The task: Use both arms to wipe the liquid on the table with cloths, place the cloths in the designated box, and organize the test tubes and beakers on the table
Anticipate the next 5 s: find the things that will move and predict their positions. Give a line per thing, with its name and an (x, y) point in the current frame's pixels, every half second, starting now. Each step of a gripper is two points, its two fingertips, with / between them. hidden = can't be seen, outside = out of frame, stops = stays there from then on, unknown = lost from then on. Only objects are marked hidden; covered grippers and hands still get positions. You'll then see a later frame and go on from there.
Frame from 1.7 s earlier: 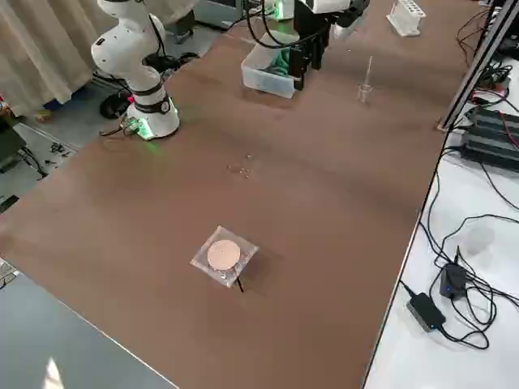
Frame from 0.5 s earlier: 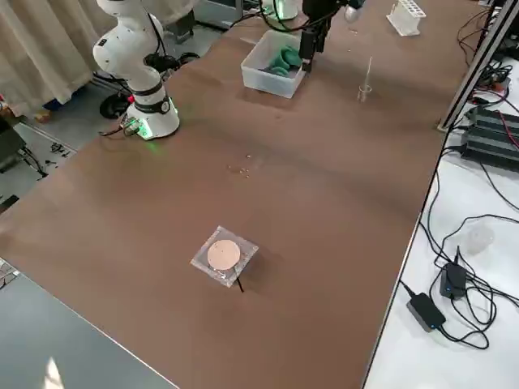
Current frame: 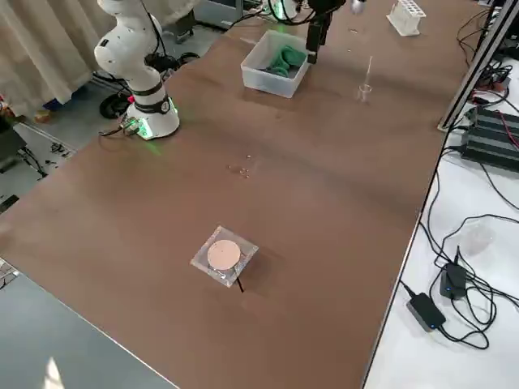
green cloth: (285, 61) (286, 61) (286, 61) (296, 55) (320, 39) (343, 23) (354, 23) (356, 34) (353, 46) (353, 43) (354, 32)
robot's left gripper: (301, 10)/(314, 3) (283, 47)/(298, 40) (280, 56)/(295, 49) (282, 56)/(290, 53) (294, 49)/(296, 49) (329, 17)/(330, 16) (367, 7)/(368, 6) (357, 27)/(358, 26) (350, 48)/(351, 47) (351, 44)/(351, 43) (351, 28)/(351, 27)
robot's right gripper: (312, 62)/(320, 44) (306, 68)/(314, 51) (303, 70)/(311, 53) (305, 68)/(312, 51) (306, 68)/(313, 51) (313, 48)/(319, 34) (302, 42)/(309, 31) (283, 54)/(291, 47) (281, 70)/(289, 65) (282, 71)/(290, 66) (274, 72)/(283, 68)

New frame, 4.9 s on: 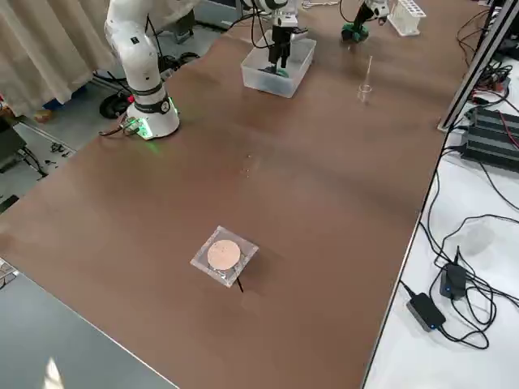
green cloth: (354, 32) (354, 31) (354, 29) (358, 39) (363, 53) (360, 37) (357, 22) (354, 6) hidden hidden hidden
dark gray cloth: (274, 75) (274, 75) (274, 75) (274, 75) (275, 75) (281, 67) (288, 59) (294, 51) (302, 87) (277, 122) (260, 141)
robot's left gripper: (352, 32)/(352, 31) (348, 18)/(348, 17) (351, 24)/(351, 23) (365, 48)/(365, 47) (363, 51)/(363, 50) (363, 32)/(363, 31) (349, 16)/(349, 15) outside outside (301, 19)/(301, 18) (299, 36)/(300, 35)
robot's right gripper: (275, 72)/(284, 68) (272, 73)/(283, 70) (273, 76)/(285, 73) (271, 78)/(284, 76) (273, 82)/(283, 81) (277, 87)/(279, 87) (281, 64)/(283, 64) (296, 51)/(297, 52) (308, 84)/(309, 83) (280, 128)/(281, 126) (251, 149)/(252, 147)

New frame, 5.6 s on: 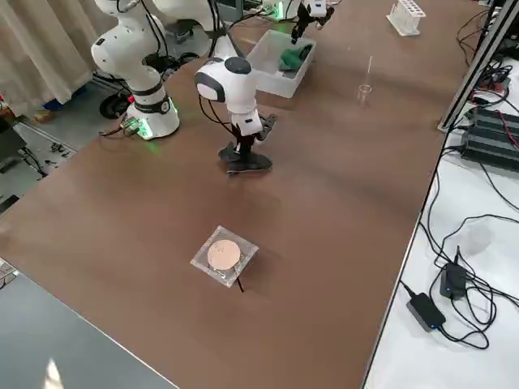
dark gray cloth: (245, 160) (252, 154) (259, 148) (264, 143) (267, 141) (270, 139) (280, 123) (296, 96) (294, 79) (280, 69) (277, 67)
glass test tube: (367, 77) (367, 77) (367, 77) (367, 77) (367, 77) (367, 77) (367, 77) (367, 77) (368, 76) (370, 74) (373, 46)
robot's left gripper: (295, 42)/(300, 36) (301, 39)/(308, 31) (366, 19)/(366, 13) (378, 29)/(376, 24) (382, 48)/(381, 44) (371, 60)/(371, 56) (367, 63)/(367, 60) (371, 61)/(371, 59) (372, 61)/(372, 60) (373, 60)/(373, 59) (377, 37)/(377, 36)
robot's right gripper: (246, 160)/(247, 158) (258, 149)/(259, 147) (266, 135)/(268, 134) (257, 159)/(258, 157) (248, 174)/(250, 172) (271, 141)/(273, 140) (277, 137)/(279, 135) (300, 109)/(301, 107) (298, 41)/(299, 39) (281, 29)/(291, 21) (310, 32)/(322, 18)

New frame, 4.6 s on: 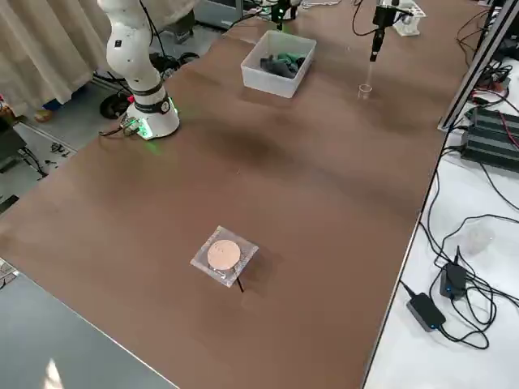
glass test tube: (370, 74) (373, 38) hidden hidden hidden hidden hidden hidden hidden hidden hidden
robot's left gripper: (374, 59)/(374, 58) (377, 27)/(377, 26) outside outside outside outside outside outside outside outside outside
robot's right gripper: (280, 29)/(293, 20) (319, 38)/(330, 23) (356, 69)/(357, 52) (362, 85)/(365, 66) (372, 85)/(366, 63) (376, 94)/(360, 77) (370, 87)/(351, 76) (366, 95)/(346, 86) (371, 94)/(351, 88) stops

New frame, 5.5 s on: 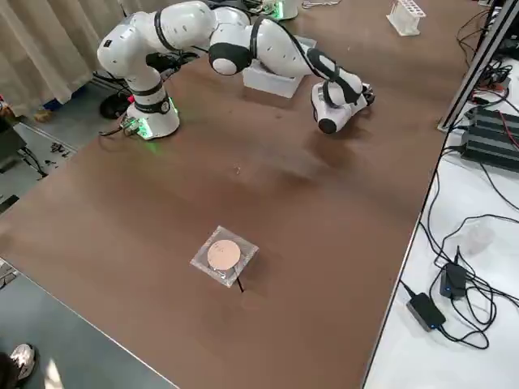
small glass beaker: (364, 93) (364, 93) (364, 93) (370, 92) (377, 98) (387, 114) hidden hidden hidden hidden (236, 218)
robot's right gripper: (370, 91)/(351, 86) (366, 90)/(356, 87) (366, 90)/(358, 87) (371, 90)/(364, 87) (382, 93)/(374, 91) (391, 112)/(382, 111) (391, 138)/(380, 137) (360, 155)/(348, 151) (320, 170)/(308, 164) (280, 188)/(269, 179) (253, 211)/(243, 201)

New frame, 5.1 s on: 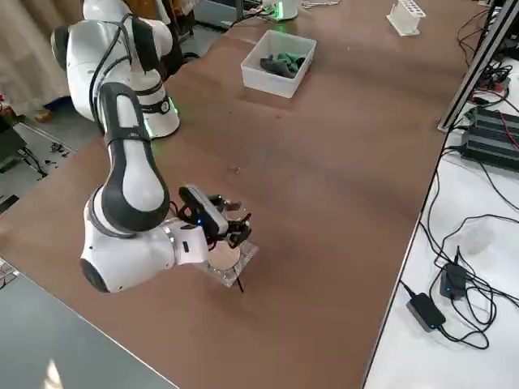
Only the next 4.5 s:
small glass beaker: (236, 218) (229, 233) (225, 244) stops
robot's right gripper: (251, 217)/(241, 206) (247, 236)/(238, 225) (240, 243)/(231, 230) (242, 247)/(230, 229) (242, 253)/(224, 225) (230, 257)/(214, 229) (231, 254)/(214, 225) (267, 217)/(244, 191) (314, 172)/(289, 147) (363, 131)/(346, 104)

